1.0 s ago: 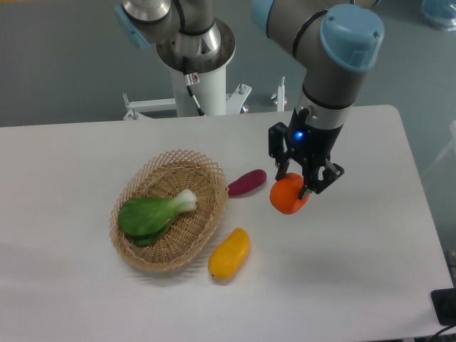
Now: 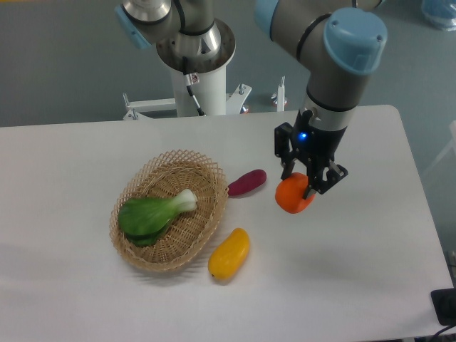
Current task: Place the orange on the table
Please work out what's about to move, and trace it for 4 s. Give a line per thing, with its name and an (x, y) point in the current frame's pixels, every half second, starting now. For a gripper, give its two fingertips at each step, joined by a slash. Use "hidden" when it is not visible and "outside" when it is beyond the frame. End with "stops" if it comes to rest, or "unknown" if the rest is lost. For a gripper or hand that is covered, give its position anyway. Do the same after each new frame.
orange: (294, 193) (312, 211) (321, 224) (311, 222) (303, 220) (301, 218) (304, 214) (295, 208) (284, 200)
gripper: (301, 197)/(282, 180) (331, 210)/(314, 193) (333, 229)/(316, 214) (317, 224)/(301, 209) (312, 225)/(295, 209) (314, 226)/(293, 206) (320, 227)/(291, 200) (347, 237)/(313, 210) (344, 214)/(306, 183)

